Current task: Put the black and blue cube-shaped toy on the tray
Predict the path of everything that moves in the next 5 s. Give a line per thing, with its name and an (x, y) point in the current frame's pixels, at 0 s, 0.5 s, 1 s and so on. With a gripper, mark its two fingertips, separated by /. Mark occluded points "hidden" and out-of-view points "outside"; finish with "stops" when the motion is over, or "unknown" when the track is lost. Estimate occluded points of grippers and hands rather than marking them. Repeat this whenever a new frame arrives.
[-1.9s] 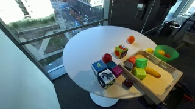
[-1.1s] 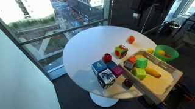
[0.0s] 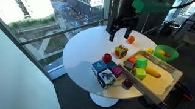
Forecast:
gripper: (126, 38)/(112, 41) (118, 49)/(107, 53) (116, 55)/(105, 60) (116, 56)/(105, 61) (116, 58)/(105, 64) (113, 60)/(103, 66) (111, 61)/(101, 66) (111, 64)/(102, 68) (107, 66)/(104, 68) (108, 64)/(106, 65) (108, 60)/(106, 61)

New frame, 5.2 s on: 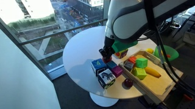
black and blue cube toy: (99, 67) (99, 67) (99, 67) (99, 67) (99, 67) (99, 66) (99, 64) (99, 62) (104, 58) (110, 54) (122, 51)
gripper: (108, 59)/(106, 60) (111, 57)/(102, 60) (112, 58)/(102, 60) (113, 61)/(102, 64) (110, 63)/(102, 65) (106, 65)/(104, 65) (105, 64)/(105, 64) (105, 61)/(105, 61) (109, 56)/(109, 56) (117, 53)/(117, 53) (129, 50)/(128, 50)

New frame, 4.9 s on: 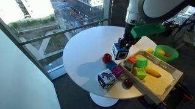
black and blue cube toy: (120, 51) (135, 51) (143, 55) (152, 60) (153, 61) stops
gripper: (127, 50)/(127, 50) (142, 49)/(141, 49) (158, 48)/(158, 48) (169, 48)/(163, 49) (173, 45)/(158, 47) (172, 45)/(157, 50) (184, 42)/(169, 49) outside/(184, 44) outside/(191, 35) outside/(184, 30) outside/(184, 30)

